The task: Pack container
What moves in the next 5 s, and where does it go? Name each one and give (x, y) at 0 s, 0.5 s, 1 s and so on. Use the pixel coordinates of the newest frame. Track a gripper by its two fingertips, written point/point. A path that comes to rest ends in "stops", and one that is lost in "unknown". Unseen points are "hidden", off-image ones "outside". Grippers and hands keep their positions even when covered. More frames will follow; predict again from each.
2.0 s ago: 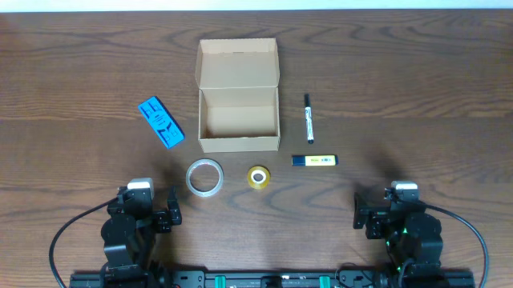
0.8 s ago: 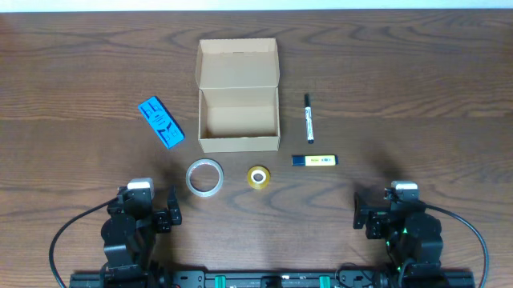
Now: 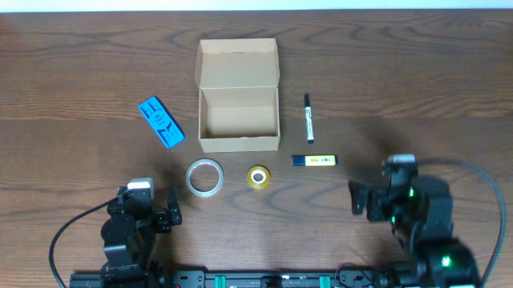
black and white marker: (309, 118) (309, 118) (309, 118) (309, 118) (309, 118) (309, 118) (311, 118) (315, 113) hidden hidden (242, 122)
robot's right gripper: (351, 180)/(391, 177) (326, 125)/(367, 121) (308, 113)/(348, 112) (303, 107)/(340, 107) (304, 121)/(334, 121) (305, 128)/(325, 127) (311, 127)/(312, 127) (315, 120)/(316, 120) (265, 113)/(266, 112) (246, 115)/(247, 115) (242, 126)/(250, 117)

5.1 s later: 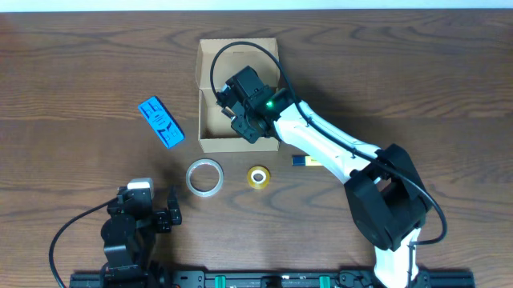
yellow highlighter with blue cap: (314, 160) (314, 160) (314, 160) (314, 160) (314, 160) (314, 161) (313, 163) (312, 165) (310, 145) (289, 115) (247, 118)
robot's right gripper: (241, 126)/(250, 115) (242, 117)/(255, 102) (296, 139)/(320, 118) (302, 181)/(332, 156) (299, 179)/(326, 156) (303, 172)/(329, 150) (309, 175)/(322, 163) (315, 175)/(319, 172) (317, 164)/(321, 161) (284, 104)/(288, 100) (246, 120)/(249, 116)

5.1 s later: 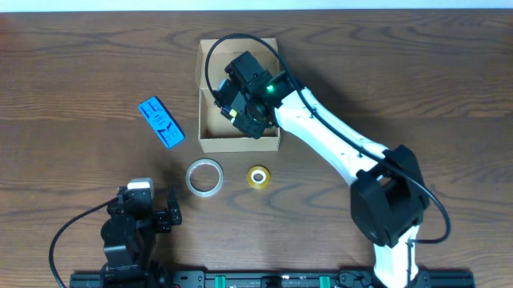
yellow highlighter with blue cap: (239, 118) (238, 119) (233, 126) (232, 130) stops
small yellow tape roll: (258, 177) (258, 177) (258, 177) (258, 177) (258, 177) (258, 177) (258, 177) (258, 177) hidden hidden (271, 159)
robot's right gripper: (246, 122)/(249, 118) (243, 124)/(247, 117) (238, 122)/(245, 109) (244, 118)/(273, 87) (280, 162)/(321, 152) (268, 180)/(306, 187) (262, 171)/(295, 185) (261, 178)/(291, 191) (269, 182)/(278, 186) (283, 194)/(287, 195) (275, 162)/(279, 162)

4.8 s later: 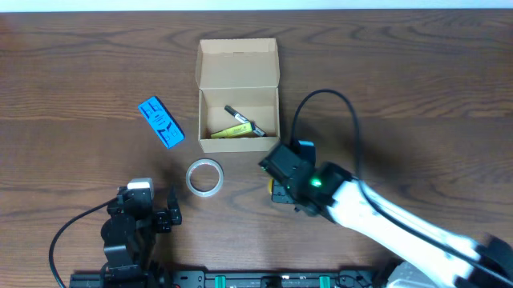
small yellow tape roll: (279, 186) (259, 118) hidden hidden (248, 136) stops
robot's left gripper: (132, 189)/(173, 188) (132, 189)/(173, 188) (132, 189)/(173, 188) (132, 189)/(173, 188) (132, 189)/(173, 188) (132, 189)/(173, 188) (132, 189)/(173, 188) (130, 190)/(170, 188) (130, 199)/(169, 190) (118, 153)/(159, 137) (136, 142)/(166, 117)
robot's right gripper: (286, 187)/(289, 187) (261, 113)/(264, 112) (250, 113)/(251, 111) (254, 119)/(256, 117) (244, 129)/(259, 105) (242, 114)/(269, 80) (286, 151)/(321, 125) (313, 198)/(350, 184) stops

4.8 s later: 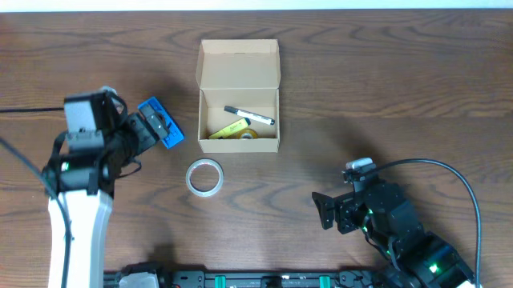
blue rectangular eraser: (161, 122) (161, 122) (161, 122) (161, 122) (160, 122) (158, 127) (151, 106) (195, 99) (223, 96) (237, 101) (243, 110)
robot's left gripper: (128, 137)/(163, 116) (142, 135)/(168, 107) (143, 131)/(168, 106) (146, 136)/(173, 115) (150, 139)/(173, 122) (155, 137)/(167, 128) (149, 110)/(163, 101) (192, 96)/(209, 96) (217, 93)/(231, 103) (228, 97)/(240, 108) (234, 111)/(245, 121)

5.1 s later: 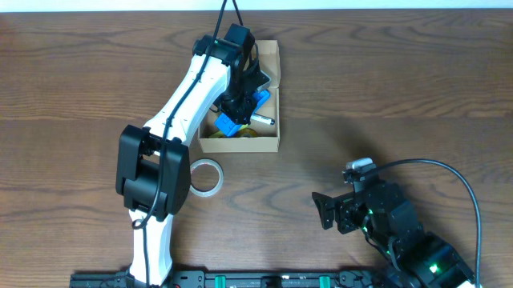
robot's left gripper: (234, 110)/(246, 121) (224, 102)/(247, 126) (199, 87)/(232, 107) (160, 113)/(204, 121) (149, 161)/(193, 160) (165, 192)/(200, 173) (175, 196)/(202, 170) (179, 208)/(205, 181) (188, 201)/(199, 188) (193, 195)/(194, 194) (188, 202)/(188, 201)

